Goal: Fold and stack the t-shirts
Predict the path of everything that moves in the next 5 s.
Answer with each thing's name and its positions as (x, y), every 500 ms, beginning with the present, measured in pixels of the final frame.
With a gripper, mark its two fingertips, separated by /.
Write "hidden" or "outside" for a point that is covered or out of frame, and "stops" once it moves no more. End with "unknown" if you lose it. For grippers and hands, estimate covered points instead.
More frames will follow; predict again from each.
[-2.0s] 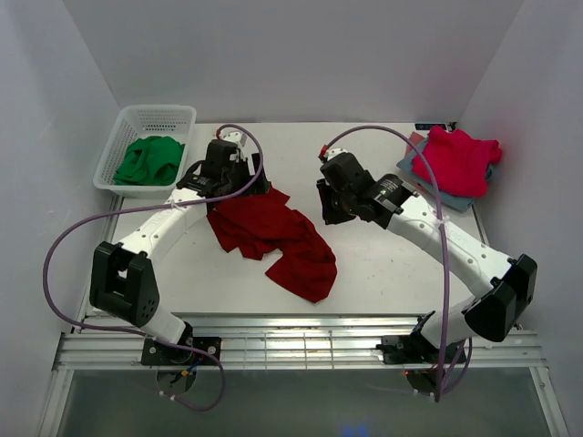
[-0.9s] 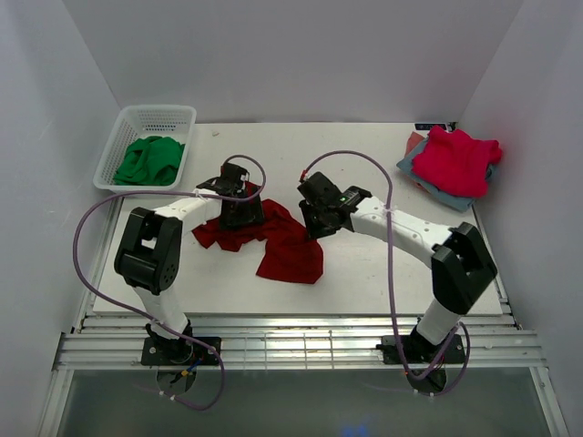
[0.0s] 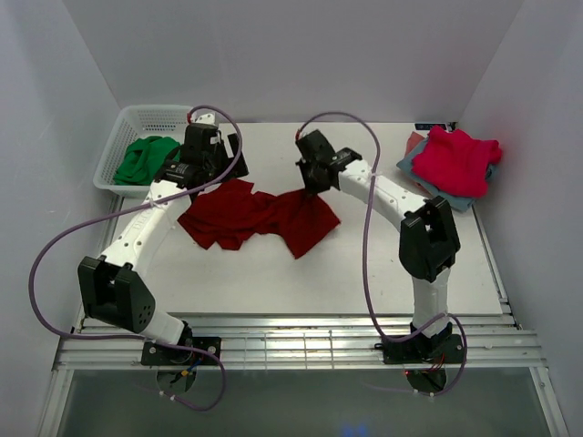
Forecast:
dark red t-shirt: (258, 216) (305, 185) (326, 213) (326, 213) (326, 213) (326, 212) (337, 180) (366, 133) (373, 231) (344, 240) (344, 240)
robot's left gripper: (217, 175)/(244, 168) (212, 189)/(239, 183) (218, 198)/(245, 192) (219, 212)/(246, 207) (229, 219)/(253, 213) (230, 224)/(254, 218) (231, 225)/(255, 219) (234, 227)/(257, 221) (237, 225)/(260, 219) (236, 224)/(259, 218) (236, 218)/(259, 212)
robot's right gripper: (313, 190)/(313, 190) (351, 156)/(351, 156) (353, 235)/(373, 230) (330, 197)/(348, 193) (346, 188)/(361, 185) (345, 184)/(345, 184) (343, 118)/(343, 118) (386, 110)/(386, 110) (359, 177)/(359, 177) (315, 269)/(329, 263) (311, 209)/(333, 202)

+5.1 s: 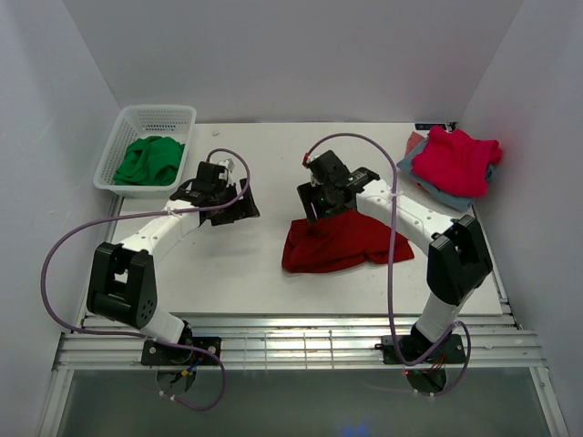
dark red t-shirt: (344, 240) (344, 240) (344, 240) (325, 231) (275, 208) (274, 214) (284, 222) stops
robot's left gripper: (235, 220)/(258, 214) (233, 226)/(257, 220) (230, 230)/(254, 224) (228, 230)/(252, 224) (228, 225)/(252, 219) (217, 211)/(243, 206) (206, 186)/(231, 186) (204, 162)/(227, 162) (206, 169)/(223, 168) (209, 175)/(221, 175) (209, 176)/(221, 175)
robot's right gripper: (309, 220)/(328, 213) (289, 233)/(306, 224) (289, 243)/(298, 238) (279, 194)/(279, 194) (309, 139)/(309, 139) (365, 235)/(365, 235) (352, 236)/(378, 230) (345, 242)/(370, 237) (317, 200)/(336, 196) (312, 196)/(325, 195) (302, 198)/(315, 196)

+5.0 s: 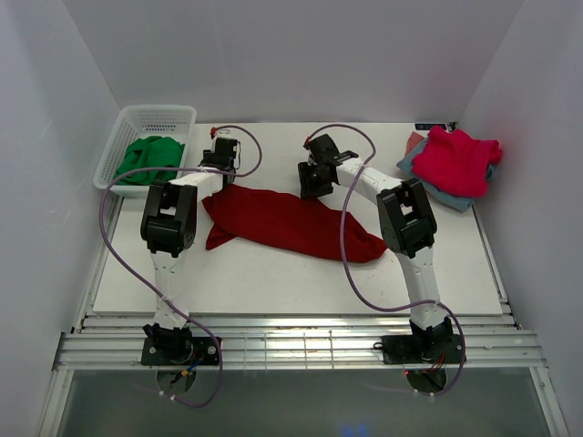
dark red t-shirt: (288, 224) (288, 224) (288, 224) (288, 223) (292, 211) (293, 181) (286, 152) (293, 147) (307, 185) (313, 246) (295, 273)
robot's left gripper: (209, 176)/(221, 175) (209, 176)/(220, 176) (208, 177)/(219, 176) (211, 177)/(216, 177) (213, 173)/(213, 173) (204, 117)/(204, 117) (198, 78)/(198, 78) (171, 33)/(171, 33) (112, 36)/(112, 36) (199, 131)/(199, 131) (217, 179)/(219, 178)
robot's right gripper: (302, 197)/(314, 196) (303, 197)/(315, 195) (307, 194)/(319, 193) (315, 193)/(315, 193) (321, 169)/(321, 169) (358, 113)/(358, 113) (404, 83)/(404, 83) (453, 51)/(453, 51) (580, 31)/(580, 31) (407, 42)/(407, 42) (364, 160)/(364, 160)

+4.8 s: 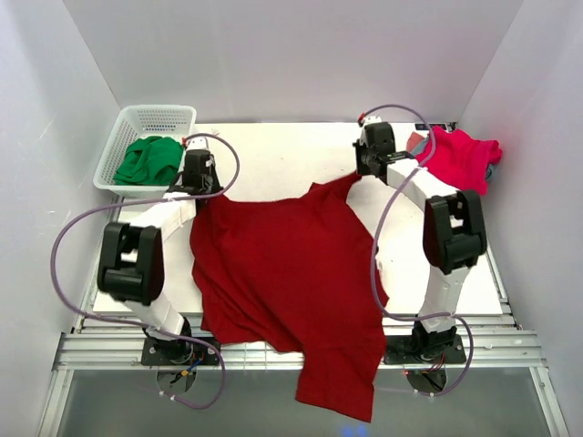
robot's left gripper: (213, 182)/(213, 182) (216, 168)/(220, 167) (208, 174)/(223, 172) (202, 176)/(217, 174) (201, 178)/(214, 177) (206, 192)/(209, 192) (204, 181)/(204, 181) (204, 180)/(204, 180) (203, 180)/(203, 180) (197, 181)/(197, 181) (195, 198)/(195, 198)
robot's right gripper: (362, 165)/(362, 165) (363, 140)/(363, 140) (355, 160)/(369, 158) (357, 156)/(372, 154) (359, 163)/(373, 161) (358, 165)/(372, 163) (356, 169)/(369, 168) (353, 167)/(363, 166) (356, 165)/(356, 165) (355, 159)/(355, 159) (356, 196)/(356, 196)

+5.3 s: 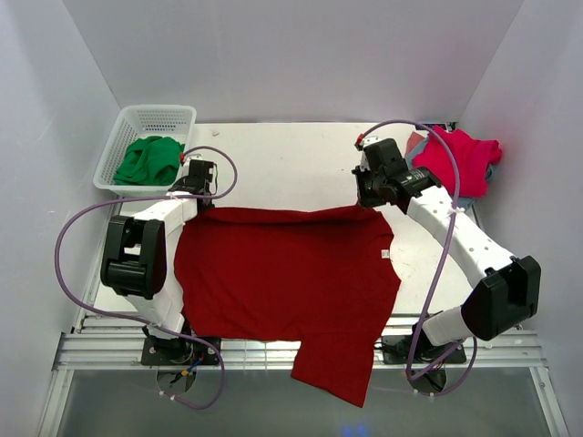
dark red t-shirt: (291, 282) (291, 287) (291, 289) (291, 290) (291, 290) (293, 288) (296, 275) (300, 252) stops
robot's left gripper: (196, 206)/(196, 206) (195, 216)/(195, 216) (187, 235)/(198, 233) (195, 208)/(195, 208) (207, 223)/(207, 223) (207, 231)/(207, 231) (208, 225)/(208, 225) (218, 202)/(218, 202) (220, 201)/(220, 201) (222, 199)/(222, 199) (221, 195)/(221, 195)
robot's right gripper: (361, 200)/(361, 200) (363, 236)/(363, 236) (366, 271)/(373, 269) (362, 256)/(373, 253) (365, 231)/(365, 231) (373, 231)/(373, 231) (379, 222)/(379, 222) (385, 196)/(385, 196) (378, 171)/(383, 171) (341, 202)/(351, 201) (345, 210)/(345, 210)

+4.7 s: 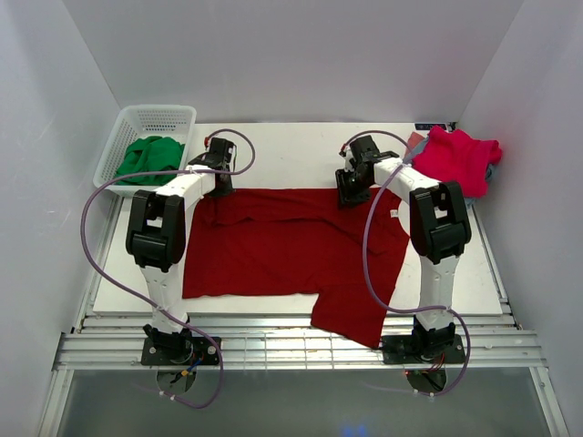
robot's left gripper: (221, 195)/(221, 195) (220, 198)/(220, 198) (220, 200)/(220, 200) (220, 200)/(220, 200) (219, 203)/(219, 203) (219, 202)/(219, 202) (218, 203)/(218, 203) (218, 204)/(218, 204) (218, 205)/(218, 205) (219, 208)/(219, 208) (218, 211)/(218, 211)
robot's right gripper: (339, 207)/(349, 206) (344, 210)/(344, 210) (331, 228)/(331, 228) (327, 243)/(337, 239) (334, 223)/(345, 220) (334, 247)/(345, 244) (330, 250)/(340, 248) (331, 250)/(331, 250) (318, 258)/(318, 258) (319, 249)/(330, 244) (327, 246)/(338, 241)

